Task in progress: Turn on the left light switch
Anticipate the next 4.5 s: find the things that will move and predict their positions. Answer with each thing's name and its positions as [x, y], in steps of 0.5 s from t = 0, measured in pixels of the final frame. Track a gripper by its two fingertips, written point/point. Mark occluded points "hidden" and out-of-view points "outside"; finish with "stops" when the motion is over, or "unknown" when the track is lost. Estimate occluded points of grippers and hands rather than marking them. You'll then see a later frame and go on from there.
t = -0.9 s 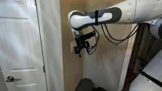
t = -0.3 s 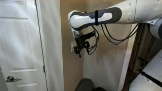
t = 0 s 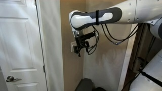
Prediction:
black robot gripper: [79, 56]/[87, 52] [80, 56]/[87, 54] [80, 54]/[85, 53] [78, 52]/[81, 51] [76, 50]/[78, 49] [74, 48]/[74, 47] [74, 47]/[74, 46] [74, 46]/[74, 45] [75, 47]/[75, 46] [77, 49]/[77, 48]

